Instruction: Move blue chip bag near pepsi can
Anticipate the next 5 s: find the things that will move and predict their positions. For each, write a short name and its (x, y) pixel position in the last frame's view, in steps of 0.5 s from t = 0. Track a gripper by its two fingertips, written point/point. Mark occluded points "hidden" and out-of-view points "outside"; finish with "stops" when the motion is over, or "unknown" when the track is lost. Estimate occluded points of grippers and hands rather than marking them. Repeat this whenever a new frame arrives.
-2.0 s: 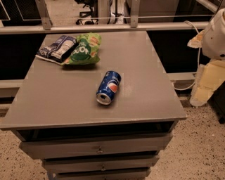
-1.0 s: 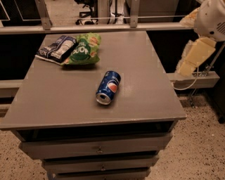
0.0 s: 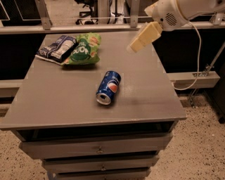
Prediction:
robot gripper: (130, 50)/(145, 11) (115, 50)/(133, 12) (101, 49)/(121, 13) (88, 49)/(109, 15) (80, 51)/(100, 18) (72, 52)/(90, 21) (65, 53)/(83, 24) (64, 57)/(80, 28) (66, 59)/(81, 29) (74, 59)/(83, 28) (74, 58)/(81, 27)

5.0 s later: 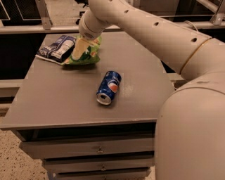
blue chip bag: (58, 50) (58, 50) (58, 50) (57, 50) (56, 50) (52, 50) (50, 49) (51, 45) (55, 38) (60, 29) (71, 22)
green chip bag: (84, 50) (84, 50) (84, 50) (83, 51) (83, 52) (84, 52) (88, 51) (89, 52) stops
robot gripper: (74, 58)/(81, 27) (65, 59)/(73, 28) (60, 60)/(69, 30) (60, 63)/(69, 33) (61, 65)/(70, 36) (60, 63)/(67, 40) (62, 55)/(64, 46) (63, 49)/(65, 45) (67, 41)/(69, 37) (72, 33)/(74, 29) (84, 28)/(86, 24)

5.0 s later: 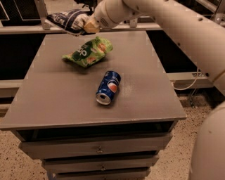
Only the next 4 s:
blue chip bag: (71, 22) (86, 23) (99, 30) (105, 43) (108, 57) (106, 62) (105, 64) (104, 61) (105, 60)
blue pepsi can: (109, 88) (109, 88) (109, 88) (109, 88) (109, 88) (104, 92) (88, 105) (75, 117) hidden
robot gripper: (84, 28)/(86, 24) (99, 29)/(101, 25) (110, 35)/(112, 31) (115, 47)/(117, 43) (117, 60)/(119, 56) (114, 66)/(116, 59) (112, 71)/(115, 56) (104, 79)/(117, 44) (103, 78)/(117, 41)

